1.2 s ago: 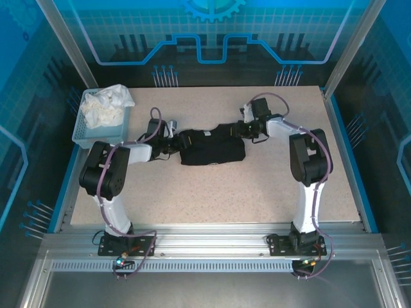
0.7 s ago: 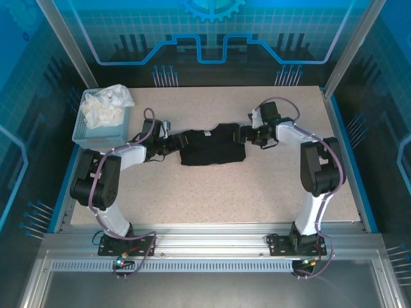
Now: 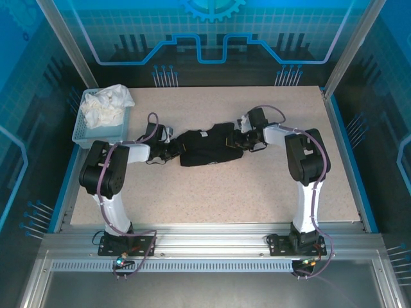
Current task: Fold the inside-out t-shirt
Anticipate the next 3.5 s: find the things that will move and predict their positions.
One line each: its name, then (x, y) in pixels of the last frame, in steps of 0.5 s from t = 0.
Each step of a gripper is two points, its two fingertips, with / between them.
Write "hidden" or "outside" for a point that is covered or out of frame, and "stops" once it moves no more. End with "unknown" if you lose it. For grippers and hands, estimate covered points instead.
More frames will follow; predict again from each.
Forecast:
black t-shirt: (210, 146) (236, 137) (291, 129) (305, 128) stops
robot's left gripper: (182, 152)/(184, 151) (174, 152)/(182, 147) (172, 156)/(180, 150) (168, 158)/(177, 153) (137, 143)/(157, 138) (131, 147)/(154, 146) (132, 143)/(153, 142) (132, 142)/(154, 142)
robot's right gripper: (227, 144)/(231, 146) (249, 137)/(250, 137) (316, 120)/(317, 120) (316, 123)/(334, 119) (278, 135)/(303, 133) (270, 153)/(293, 151) (269, 144)/(291, 142) (267, 143)/(289, 141)

